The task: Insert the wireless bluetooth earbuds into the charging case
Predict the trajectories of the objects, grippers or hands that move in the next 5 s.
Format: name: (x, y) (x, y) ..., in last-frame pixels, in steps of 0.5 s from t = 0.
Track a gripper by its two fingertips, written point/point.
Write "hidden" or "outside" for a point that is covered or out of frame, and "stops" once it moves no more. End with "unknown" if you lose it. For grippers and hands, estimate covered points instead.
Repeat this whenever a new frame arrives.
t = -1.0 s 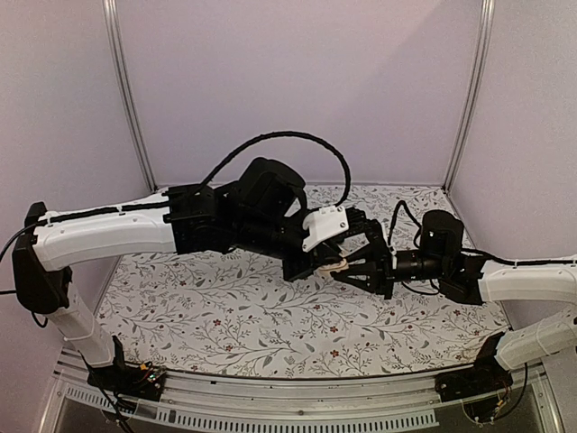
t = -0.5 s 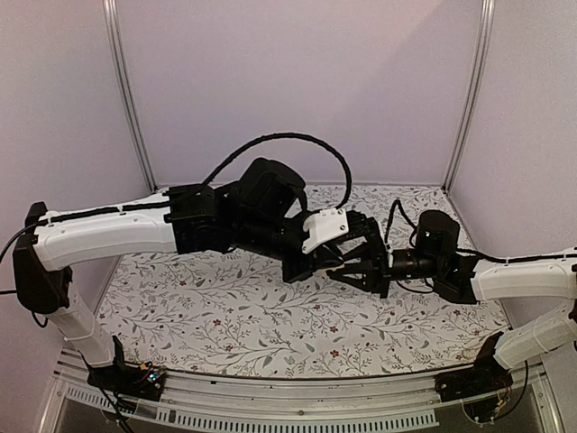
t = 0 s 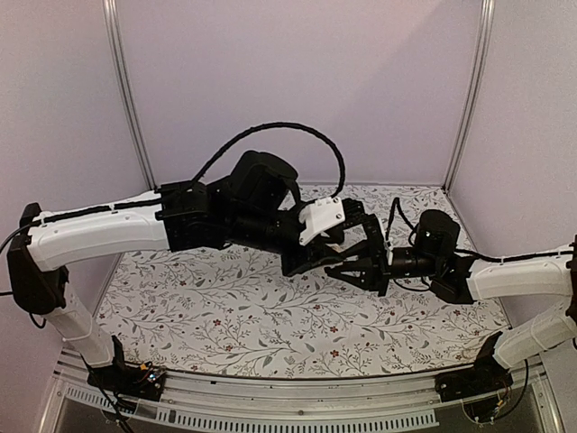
pale pink earbud charging case: (331, 258) (329, 261) (326, 263) (324, 265) (322, 267) (319, 270) (317, 272) (317, 270) (316, 267) (316, 271) (319, 264)
robot's left gripper: (338, 241)/(342, 258) (307, 242)/(311, 258) (308, 254)/(309, 273) (314, 258)/(314, 277) (317, 262)/(317, 276) (318, 263)/(318, 271) (319, 270)/(319, 276) (304, 230)/(309, 269) (306, 241)/(310, 280) (315, 262)/(314, 294) (316, 267)/(315, 300)
robot's right gripper: (328, 272)/(327, 263) (326, 269)/(326, 261) (326, 274)/(326, 266) (326, 279)/(325, 271) (323, 282)/(321, 274) (321, 285)/(320, 276) (320, 286)/(318, 277) (319, 284)/(317, 275) (320, 282)/(319, 273) (320, 286)/(318, 277) (318, 279)/(318, 271)

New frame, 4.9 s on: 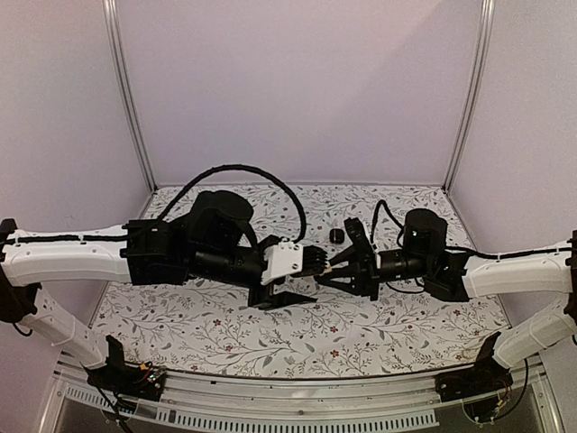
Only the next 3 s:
pale pink earbud charging case: (317, 268) (328, 240) (310, 241) stops
robot's left gripper: (316, 267)/(315, 300) (276, 222)/(290, 252) (241, 213)/(266, 235) (229, 213)/(256, 234) (222, 209)/(256, 231) (209, 189)/(241, 194) (214, 221)/(244, 222)
robot's right gripper: (318, 279)/(318, 271) (328, 248)/(331, 245) (313, 248)/(317, 247) (310, 247)/(314, 246) (309, 246)/(325, 242) (330, 200)/(354, 194) (370, 227)/(398, 225)

